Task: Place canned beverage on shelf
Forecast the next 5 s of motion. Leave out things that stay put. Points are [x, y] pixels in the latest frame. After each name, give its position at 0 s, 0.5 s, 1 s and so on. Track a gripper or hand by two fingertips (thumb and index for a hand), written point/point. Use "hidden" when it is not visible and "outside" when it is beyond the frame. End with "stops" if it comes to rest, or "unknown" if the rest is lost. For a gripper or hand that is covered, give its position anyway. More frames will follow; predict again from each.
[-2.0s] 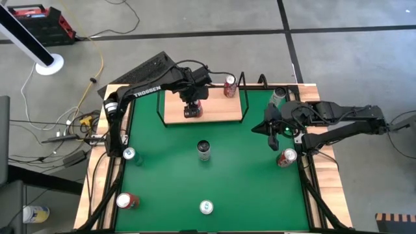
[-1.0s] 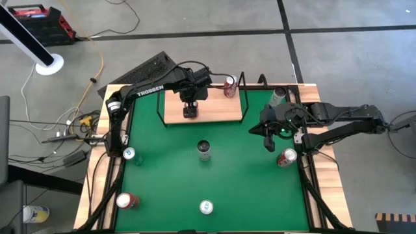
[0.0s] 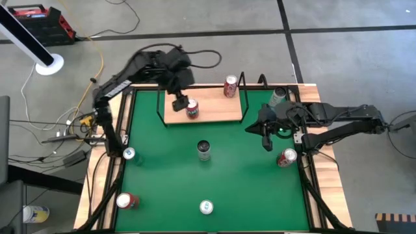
red soda can: [192, 109] [192, 109] [192, 109] [192, 109] [192, 109] [192, 109] [192, 109] [192, 109] [194, 106] [204, 93] [211, 85]
robot's left gripper: [186, 89]/[189, 103] [166, 91]/[170, 102] [158, 106]/[158, 114] [157, 119]/[157, 121] [160, 119]/[160, 119] stops
robot's right gripper: [244, 131]/[244, 130] [221, 130]/[221, 129] [194, 107]/[194, 107] [189, 103]/[190, 102] [191, 101]/[195, 93] [187, 107]/[192, 94] [187, 107]/[192, 94] [187, 110]/[192, 97] [190, 107]/[195, 97] [204, 85]/[210, 76] [207, 84]/[212, 75]

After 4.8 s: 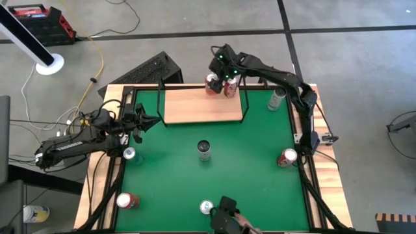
robot's left gripper: [160, 119]/[160, 119] [160, 119]/[160, 119] [160, 118]/[160, 118] [160, 118]/[160, 118] [160, 118]/[160, 118] [160, 118]/[160, 118] [160, 121]/[160, 121] [163, 130]/[163, 130] [147, 139]/[147, 139] [134, 146]/[135, 155] [136, 141]/[139, 153]
robot's right gripper: [207, 85]/[212, 76] [208, 87]/[213, 78] [207, 88]/[211, 78] [208, 88]/[212, 78] [208, 89]/[212, 78] [207, 87]/[211, 75] [211, 85]/[214, 72] [235, 116]/[237, 102] [244, 131]/[250, 117] [247, 133]/[250, 117] [248, 133]/[250, 117]

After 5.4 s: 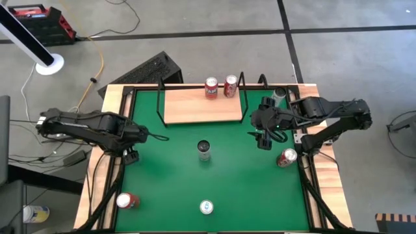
slim blue and silver can: [133, 156] [133, 156] [133, 157] [142, 155] [158, 154] [164, 155] stops
robot's left gripper: [132, 146]/[136, 159] [130, 152]/[137, 162] [130, 154]/[136, 160] [142, 150]/[145, 158] [156, 148]/[154, 158] [161, 148]/[157, 157] [165, 146]/[159, 161] [156, 150]/[158, 165] [153, 150]/[160, 163] [152, 151]/[163, 161] [156, 148]/[168, 157]

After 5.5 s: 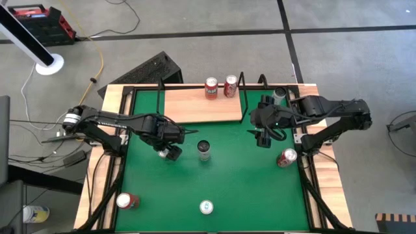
slim blue and silver can: [166, 155] [166, 155] [168, 154] [177, 146] [187, 105] [190, 92] stops
hand on the left: outside outside outside outside outside [176, 231]/[163, 222] [179, 229]/[167, 219] [182, 228]/[170, 217] [181, 229]/[169, 218] [172, 233]/[161, 223] outside
robot's left gripper: [160, 147]/[172, 155] [160, 148]/[173, 156] [163, 150]/[171, 156] [174, 139]/[180, 145] [183, 97]/[189, 104] [188, 84]/[191, 91] [190, 86]/[192, 93] [192, 83]/[196, 94] [192, 84]/[196, 95] [190, 75]/[195, 86] [177, 68]/[184, 80]
robot's right gripper: [247, 130]/[249, 114] [247, 129]/[249, 113] [247, 128]/[249, 113] [247, 128]/[249, 112] [248, 121]/[252, 106] [240, 108]/[247, 95] [241, 95]/[248, 82] [242, 94]/[248, 80] [242, 95]/[247, 80] [242, 95]/[247, 81] [234, 100]/[237, 85]

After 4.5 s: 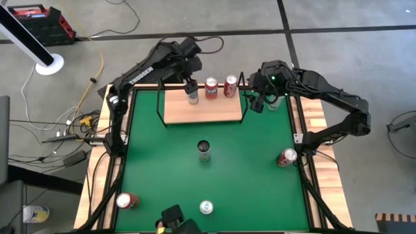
robot's left gripper: [190, 75]/[195, 86] [177, 68]/[184, 80] [158, 78]/[167, 89] [148, 84]/[157, 93] [148, 85]/[157, 95] [148, 86]/[157, 95] stops
robot's right gripper: [242, 95]/[247, 81] [234, 100]/[237, 85] [208, 96]/[209, 83] [192, 91]/[193, 80] [189, 93]/[192, 82] [190, 93]/[193, 83] [190, 93]/[193, 83] [190, 93]/[193, 84] [192, 88]/[198, 80] stops

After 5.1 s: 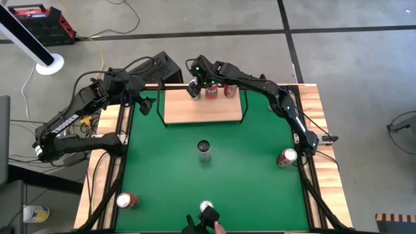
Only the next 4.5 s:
hand on the right: [208, 232]/[216, 222] [209, 232]/[217, 222] [209, 232]/[218, 222] [213, 233]/[222, 222] [216, 233]/[226, 223] outside outside outside outside outside
robot's left gripper: [148, 88]/[156, 98] [147, 89]/[156, 99] [147, 89]/[156, 99] [148, 90]/[156, 100] [148, 90]/[157, 100] [149, 90]/[157, 100] [152, 95]/[160, 104] [151, 96]/[155, 107] [154, 108]/[156, 117] [157, 100]/[158, 109]
robot's right gripper: [191, 87]/[199, 80] [191, 87]/[199, 80] [191, 88]/[200, 80] [190, 83]/[201, 74] [195, 77]/[206, 66] [217, 94]/[225, 80] [243, 106]/[250, 90] [261, 112]/[271, 105] [276, 108]/[291, 105] [273, 88]/[290, 87]

